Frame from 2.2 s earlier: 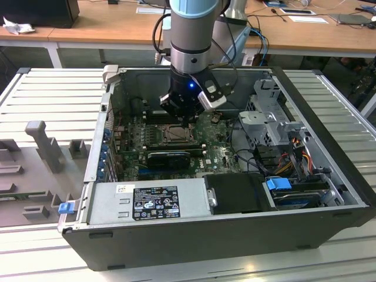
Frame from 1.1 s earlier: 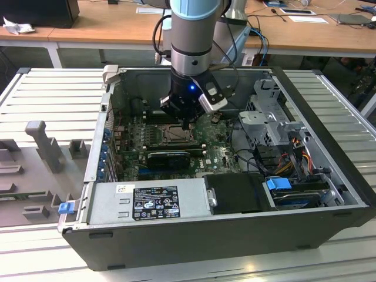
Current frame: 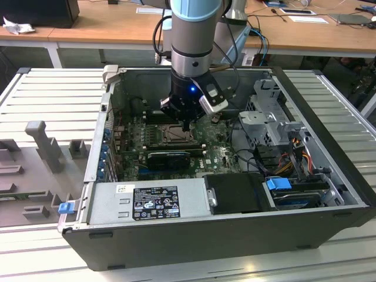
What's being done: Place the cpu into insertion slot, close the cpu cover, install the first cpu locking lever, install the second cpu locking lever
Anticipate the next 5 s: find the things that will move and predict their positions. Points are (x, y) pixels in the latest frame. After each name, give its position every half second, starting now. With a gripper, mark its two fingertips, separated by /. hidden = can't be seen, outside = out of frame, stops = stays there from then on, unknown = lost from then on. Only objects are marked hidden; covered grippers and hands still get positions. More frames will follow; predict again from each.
gripper: (186, 130)/(185, 130) (186, 129)/(186, 129) (186, 129)/(186, 129) (186, 130)/(186, 130) (186, 131)/(186, 131) (186, 129)/(186, 129) (187, 129)/(186, 129) (186, 130)/(186, 130) (186, 133)/(185, 133) (180, 136)/(180, 136) (172, 139)/(172, 139)

